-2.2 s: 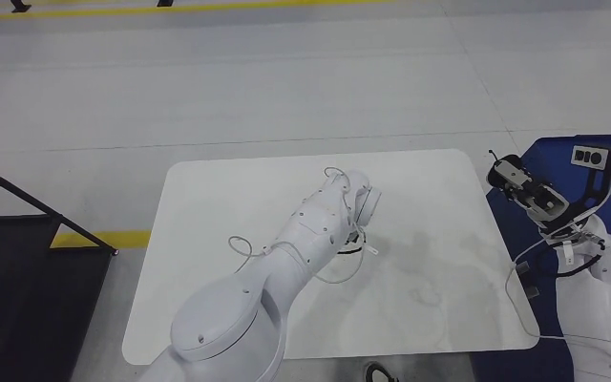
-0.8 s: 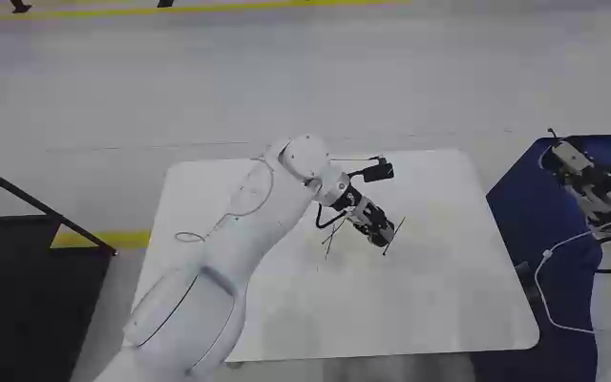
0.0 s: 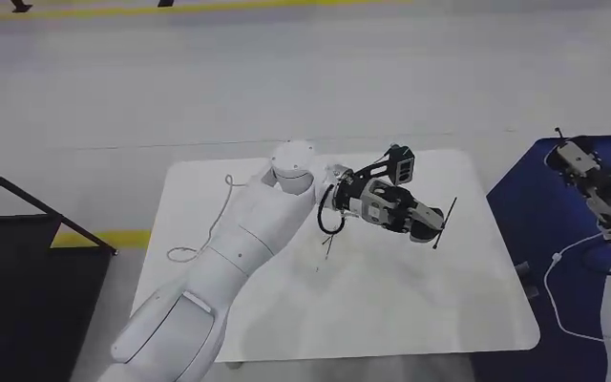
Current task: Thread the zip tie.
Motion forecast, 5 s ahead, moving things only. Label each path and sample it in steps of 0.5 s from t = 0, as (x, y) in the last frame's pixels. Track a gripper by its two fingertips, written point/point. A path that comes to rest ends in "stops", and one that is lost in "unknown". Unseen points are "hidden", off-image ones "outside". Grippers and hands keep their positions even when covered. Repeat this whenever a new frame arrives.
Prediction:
black zip tie: (445, 223) (449, 215) (436, 188) (427, 172) (433, 197) (442, 201) (445, 206) (445, 207) (445, 206) (445, 203) (446, 200)
black zip tie: (565, 144) (536, 156) (498, 179) (468, 198) (467, 202) (469, 208) stops
robot's left gripper: (447, 227)/(447, 227) (450, 220)/(450, 220) (412, 154)/(412, 153) (430, 166)/(430, 165) (441, 196)/(441, 196) (447, 200)/(447, 199) (451, 206)/(450, 205) (449, 208)/(448, 207) (452, 206)/(451, 205) (448, 200)/(448, 199) (451, 197)/(451, 197)
robot's right gripper: (560, 143)/(560, 142) (530, 155)/(530, 155) (469, 192)/(469, 191) (461, 199)/(461, 198) (460, 203)/(460, 203) (463, 211)/(463, 210) stops

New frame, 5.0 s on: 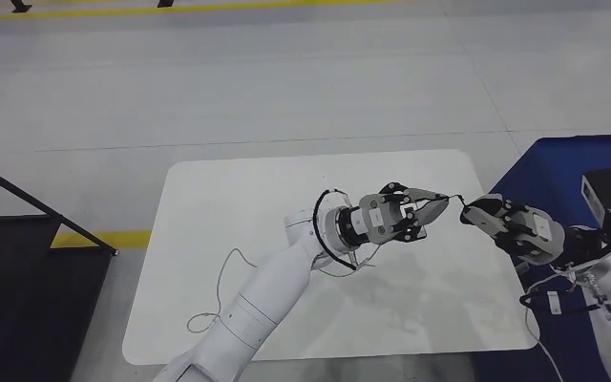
black zip tie: (446, 200) (455, 210) (443, 202) (454, 181) (465, 159) (472, 142) (462, 148) (451, 153) (445, 154) (439, 158) (435, 160)
black zip tie: (470, 210) (468, 210) (461, 214) (473, 201) (486, 189) (493, 179) (483, 184) (473, 188) (466, 191) (460, 194) (458, 196)
robot's left gripper: (451, 197)/(451, 197) (456, 211)/(455, 207) (453, 251)/(419, 158) (421, 222)/(379, 137) (406, 208)/(408, 182) (400, 180)/(419, 201) (399, 166)/(442, 213) (389, 160)/(440, 210) (418, 173)/(445, 199) (430, 177)/(452, 198) (436, 180)/(445, 189)
robot's right gripper: (463, 211)/(463, 210) (461, 212)/(461, 211) (456, 216)/(455, 215) (476, 209)/(475, 209) (494, 184)/(494, 184) (489, 178)/(488, 179) (476, 181)/(475, 182) (470, 185)/(469, 186) (462, 189)/(462, 189) (454, 194)/(454, 194) (452, 195)/(451, 195)

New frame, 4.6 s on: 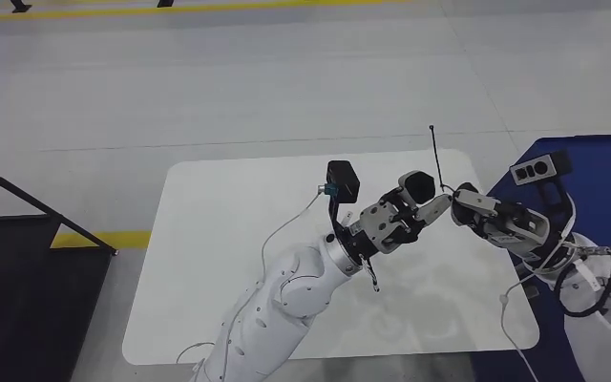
black zip tie: (437, 159) (434, 160) (437, 160) (440, 159) (446, 163) (456, 173) (460, 183) (455, 194) (437, 201) (412, 207) (396, 211)
black zip tie: (459, 195) (458, 196) (459, 191) (460, 187) (465, 180) (476, 169) (480, 168) (474, 176) (455, 184) (428, 191) (411, 195)
robot's left gripper: (431, 177)/(453, 199) (437, 182)/(444, 188) (440, 185)/(446, 191) (442, 184)/(443, 185) (440, 184)/(441, 185) (432, 186)/(433, 186) (415, 172)/(432, 185) (341, 136)/(397, 190) (340, 145)/(395, 209) (340, 145)/(395, 209) (303, 127)/(368, 187)
robot's right gripper: (454, 194)/(453, 194) (452, 194)/(451, 195) (450, 194)/(449, 194) (451, 188)/(450, 188) (456, 178)/(455, 178) (481, 161)/(480, 161) (478, 164)/(477, 165) (468, 179)/(467, 179) (457, 192)/(456, 192) (408, 197)/(407, 197) (408, 197)/(407, 197)

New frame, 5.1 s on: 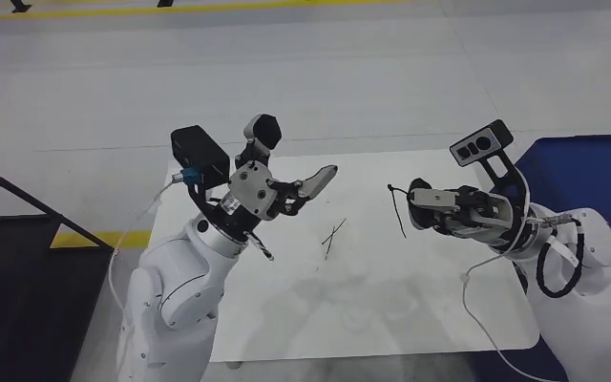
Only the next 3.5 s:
black zip tie: (396, 211) (396, 211) hidden (371, 211) (355, 223) (347, 232) (340, 238) (335, 244)
black zip tie: (411, 195) (405, 230) (380, 325) (376, 197) (354, 209) (344, 223) (338, 233) (334, 242)
robot's left gripper: (271, 118)/(340, 173) (243, 130)/(315, 175) stops
robot's right gripper: (408, 197)/(407, 197) (395, 211)/(394, 211) outside (388, 170)/(388, 171) (340, 212)/(340, 212) (345, 195)/(344, 215) (362, 181)/(361, 181) (390, 167)/(382, 174)

